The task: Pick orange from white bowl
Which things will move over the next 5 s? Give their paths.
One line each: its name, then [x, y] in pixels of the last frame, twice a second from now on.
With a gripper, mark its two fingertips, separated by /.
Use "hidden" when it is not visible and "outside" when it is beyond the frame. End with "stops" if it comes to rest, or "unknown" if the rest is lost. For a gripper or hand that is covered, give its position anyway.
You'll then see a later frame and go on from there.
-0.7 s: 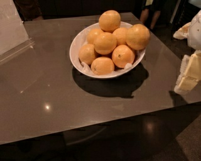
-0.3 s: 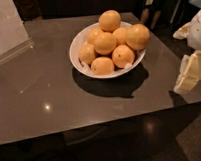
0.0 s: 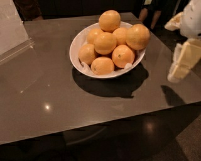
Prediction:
large orange: [138, 37] [138, 37] [138, 37] [138, 37] [138, 37] [138, 37] [138, 37] [138, 37] [137, 31] [140, 22] [145, 28]
robot gripper: [171, 79]/[166, 27] [152, 57]/[144, 12] [145, 43]/[139, 0] [142, 47]/[136, 8] [139, 50]/[134, 15] [137, 53]/[133, 21] [136, 53]/[132, 27] [134, 50]/[132, 28] [133, 44]/[132, 22] [136, 37]/[135, 11] [141, 42]/[140, 15]

